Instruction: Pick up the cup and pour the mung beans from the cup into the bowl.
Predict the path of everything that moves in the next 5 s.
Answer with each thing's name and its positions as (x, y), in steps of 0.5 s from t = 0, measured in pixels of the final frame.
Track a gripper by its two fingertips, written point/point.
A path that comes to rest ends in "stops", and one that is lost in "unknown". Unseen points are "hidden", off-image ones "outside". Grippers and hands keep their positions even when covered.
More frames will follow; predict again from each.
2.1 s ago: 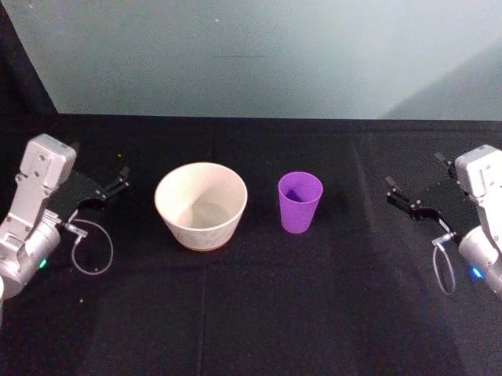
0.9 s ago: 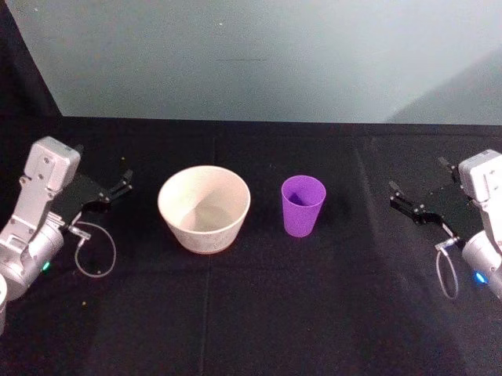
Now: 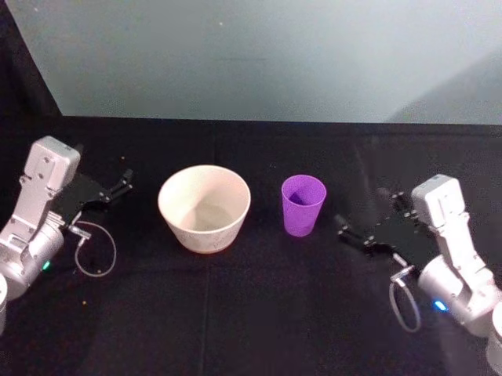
purple plastic cup: (300, 203) (300, 203) (296, 198) (295, 198) (296, 190) (300, 167) (300, 162) stops
robot's right gripper: (328, 218)/(368, 190) (289, 220)/(327, 194) (274, 208)/(311, 183) (264, 206)/(299, 182) (268, 191)/(296, 173) (271, 162)/(299, 144) stops

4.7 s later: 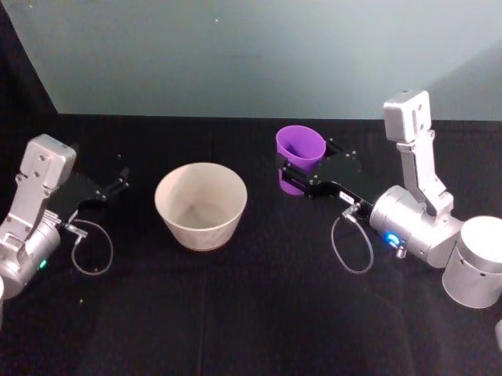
purple plastic cup: (300, 159) (301, 159) (302, 161) (303, 162) (303, 162) (303, 162) (299, 161) (280, 153) (262, 152) (245, 151) (236, 154)
robot's right gripper: (271, 161)/(299, 143) (271, 161)/(299, 143) (271, 161)/(299, 143) (271, 161)/(299, 143) (271, 161)/(299, 143) (271, 161)/(299, 143) (271, 161)/(299, 143) (254, 163)/(279, 135) (233, 163)/(250, 128) (223, 168)/(232, 130) (216, 171)/(219, 134)

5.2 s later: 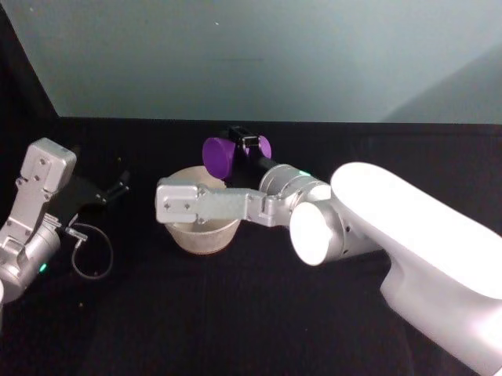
purple plastic cup: (235, 156) (233, 158) (232, 158) (231, 158) (230, 158) (231, 159) (232, 159) (233, 160) (232, 155) (230, 150) (227, 145)
green mung beans: hidden hidden hidden hidden (215, 180) (212, 190) (210, 199) (207, 208) (206, 211) (204, 214) (203, 216)
robot's right gripper: (216, 171)/(216, 134) (217, 174)/(211, 139) (217, 176)/(209, 142) (215, 178)/(205, 145) (215, 178)/(204, 145) (215, 178)/(202, 145) (217, 178)/(203, 147) (217, 179)/(203, 147) (216, 177)/(202, 146) (216, 174)/(201, 143) (219, 162)/(193, 140)

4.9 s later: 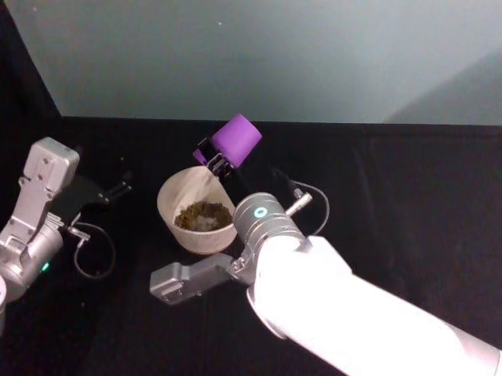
purple plastic cup: (229, 146) (220, 145) (221, 139) (229, 132) (241, 130) (253, 129) (255, 128) (279, 128) (292, 145) (300, 167) (303, 182)
robot's right gripper: (219, 162)/(194, 139) (217, 161)/(187, 144) (212, 160)/(178, 148) (219, 151)/(199, 124) (230, 140)/(238, 102) (232, 142)/(242, 104) (232, 141)/(241, 104) (253, 139)/(272, 104) (285, 143)/(319, 121) (274, 166)/(305, 147) (272, 190)/(301, 172)

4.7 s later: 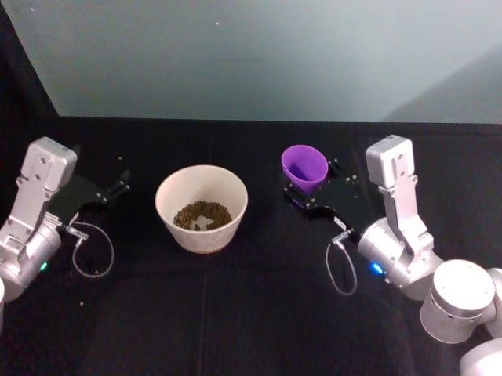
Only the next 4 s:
purple plastic cup: (304, 175) (303, 186) (303, 197) (302, 202) stops
robot's right gripper: (275, 176)/(305, 158) (271, 195)/(299, 177) (270, 198)/(301, 180) (269, 195)/(309, 172) (294, 133)/(341, 110) (348, 137)/(396, 119) (348, 171)/(394, 156) stops

